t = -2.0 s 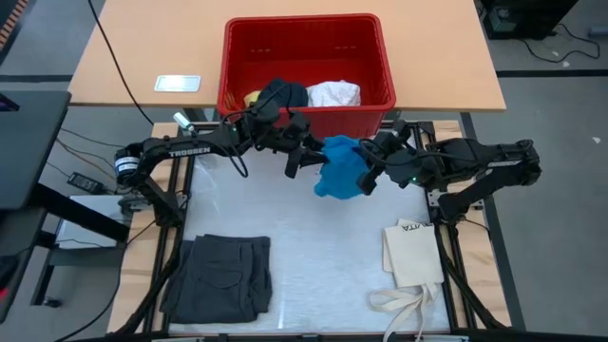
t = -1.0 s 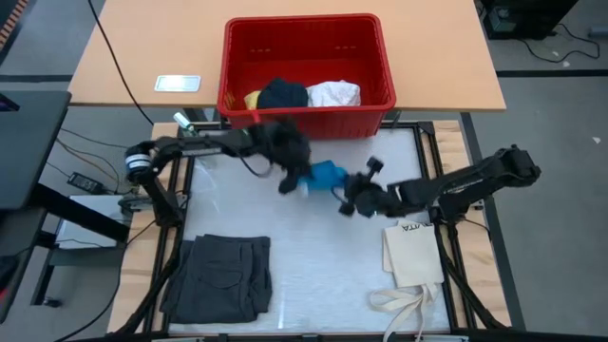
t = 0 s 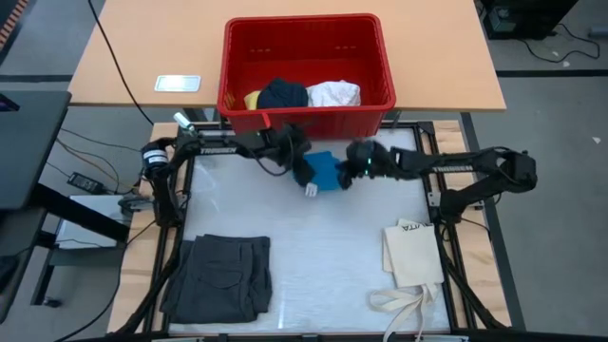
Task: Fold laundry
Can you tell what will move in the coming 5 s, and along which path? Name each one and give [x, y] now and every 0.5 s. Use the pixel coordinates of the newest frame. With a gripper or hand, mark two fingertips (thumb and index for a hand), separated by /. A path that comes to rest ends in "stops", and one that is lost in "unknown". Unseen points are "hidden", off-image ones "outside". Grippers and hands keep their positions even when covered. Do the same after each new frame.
bright blue garment: [320, 171] [314, 161] [310, 169] [309, 205] [310, 214] [307, 210] [305, 210] [284, 222] [262, 237] [242, 252] [222, 267]
robot's left gripper: [308, 168]/[309, 169] [299, 152]/[300, 153] [300, 159]/[305, 162] [281, 166]/[292, 176] [281, 206]/[296, 216] [283, 208]/[299, 210] [294, 205]/[297, 206] [280, 213]/[282, 214] [230, 243]/[231, 244] [208, 255]/[210, 258] [202, 249]/[210, 263]
robot's right gripper: [337, 166]/[338, 165] [325, 160]/[333, 157] [322, 176]/[326, 175] [323, 210]/[326, 208] [333, 209]/[344, 204] [319, 211]/[331, 204] [314, 209]/[316, 208] [294, 223]/[295, 223] [253, 243]/[253, 242] [237, 282]/[241, 281] [259, 265]/[267, 260]

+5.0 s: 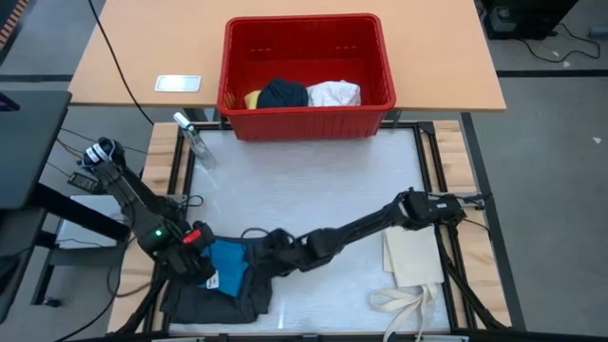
dark navy garment: [282, 96] [282, 96] [282, 96] [282, 96] [282, 97] [282, 99] [281, 101] [278, 88] [274, 70] [286, 100] [310, 161]
hand on the left: outside outside outside outside outside outside [255, 325]/[233, 317] [251, 307]/[228, 298] [244, 304]/[222, 295] outside outside
robot's left gripper: [202, 249]/[210, 263] [221, 215]/[230, 229] [211, 183]/[223, 197] [238, 171]/[251, 181] [256, 128]/[270, 135] [264, 84]/[277, 90] [265, 93]/[277, 99] [266, 95]/[277, 99] [273, 75]/[274, 75] [279, 50]/[280, 50] [316, 133]/[316, 134]
robot's right gripper: [259, 265]/[267, 260] [291, 203]/[301, 202] [332, 141]/[339, 142] [364, 127]/[374, 122] [352, 96]/[361, 89] [340, 107]/[349, 102] [338, 121]/[346, 116] [338, 118]/[346, 114] [339, 112]/[347, 109] [341, 80]/[349, 77] [371, 104]/[378, 100]

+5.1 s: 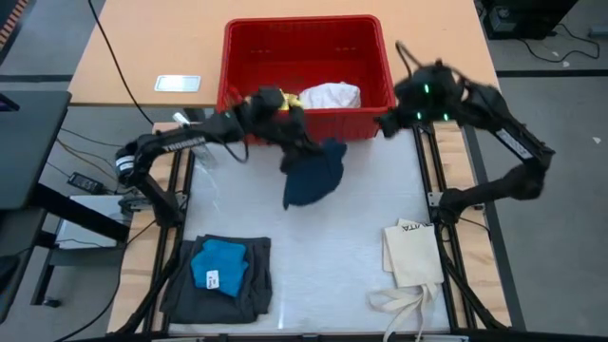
dark navy garment: [314, 174] [329, 223] [318, 227] [318, 229] [318, 231] [315, 230] [314, 213] [313, 218] [311, 224] stops
robot's left gripper: [323, 151]/[323, 152] [339, 209]/[339, 210] [311, 196]/[316, 205] [323, 192]/[327, 201] [322, 200]/[326, 208] [323, 204]/[324, 206] [324, 186]/[324, 187] [313, 136]/[313, 137] [309, 225]/[309, 227] [305, 240]/[307, 247] [284, 240]/[286, 245]
robot's right gripper: [373, 119]/[380, 115] [373, 182]/[377, 178] [359, 213]/[363, 210] [342, 224]/[347, 224] [339, 229]/[345, 231] [328, 222]/[332, 227] [329, 206]/[329, 206] [342, 148]/[343, 147] [341, 237]/[342, 236] [338, 241]/[341, 232] [314, 224]/[313, 214]

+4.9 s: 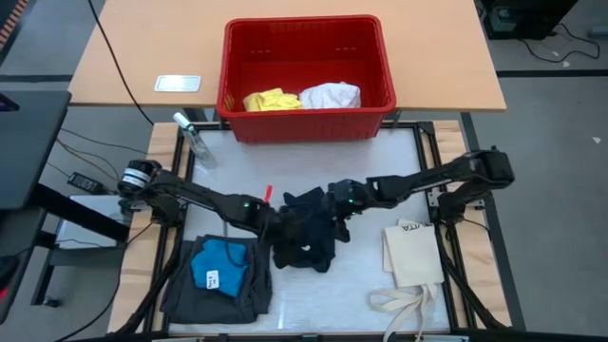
dark navy garment: [308, 230] [330, 220] [333, 228] [333, 230] [333, 228] [334, 218] [336, 205] [339, 194] [345, 189] [351, 183] [346, 187]
robot's left gripper: [288, 244]/[290, 249] [279, 235]/[282, 240] [293, 226]/[294, 231] [287, 236]/[289, 240] [282, 237]/[284, 242] [280, 210]/[282, 214] [269, 210]/[271, 214] [285, 184]/[287, 190] [300, 185]/[303, 201] [303, 183]/[308, 200] [316, 175]/[320, 192]
robot's right gripper: [318, 226]/[317, 215] [342, 213]/[345, 207] [335, 202]/[337, 194] [325, 210]/[327, 198] [318, 202]/[319, 200] [319, 205]/[322, 197] [320, 207]/[320, 206] [340, 175]/[341, 174] [348, 173]/[349, 172] [354, 158]/[354, 158] [350, 160]/[350, 160]

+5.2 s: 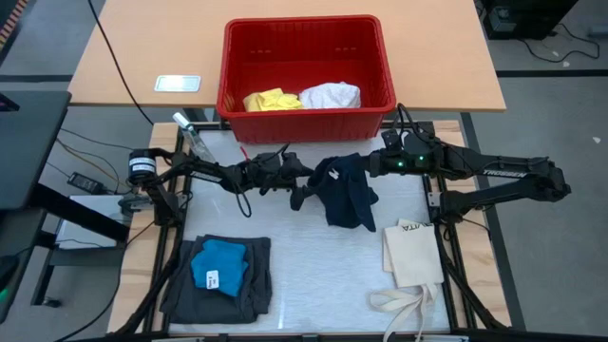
dark navy garment: [345, 189] [343, 184] [337, 185] [332, 185] [326, 185] [312, 194] [300, 204] [302, 202] [310, 197] [323, 192] [325, 193]
robot's left gripper: [319, 174]/[322, 189] [317, 172]/[317, 172] [326, 162]/[327, 162] [322, 172]/[323, 172] [314, 174]/[314, 175] [283, 212]/[283, 212] [271, 207]/[272, 207] [274, 205]/[274, 206] [276, 204]/[276, 204] [307, 181]/[307, 181] [314, 181]/[315, 181]
robot's right gripper: [350, 160]/[350, 160] [355, 153]/[356, 153] [340, 167]/[342, 165] [327, 173]/[333, 168] [351, 180]/[354, 177] [337, 201]/[346, 187] [325, 201]/[328, 188] [319, 201]/[322, 196] [325, 183]/[325, 183] [331, 180]/[332, 178] [323, 183]/[324, 180]

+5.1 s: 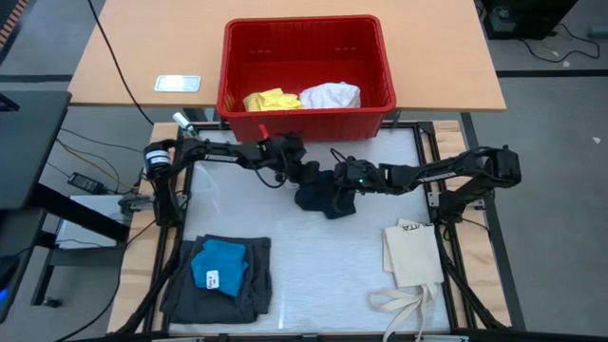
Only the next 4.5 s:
dark navy garment: [325, 193] [326, 193] [330, 182] [332, 181] [334, 185] [337, 192] [341, 199] [336, 203] [334, 194] [333, 188]
robot's left gripper: [315, 182]/[315, 182] [318, 180]/[319, 180] [324, 168]/[324, 168] [325, 167]/[326, 166] [318, 146]/[321, 149] [318, 174]/[317, 186] [325, 170]/[324, 187] [340, 171]/[335, 185] [341, 175]/[339, 180] [332, 177]/[332, 179]
robot's right gripper: [323, 185]/[325, 180] [319, 191]/[325, 176] [317, 180]/[327, 166] [322, 172]/[323, 171] [336, 170]/[336, 168] [355, 174]/[355, 173] [350, 190]/[350, 188] [350, 188]/[350, 186] [350, 186]/[350, 184] [361, 178]/[364, 167]

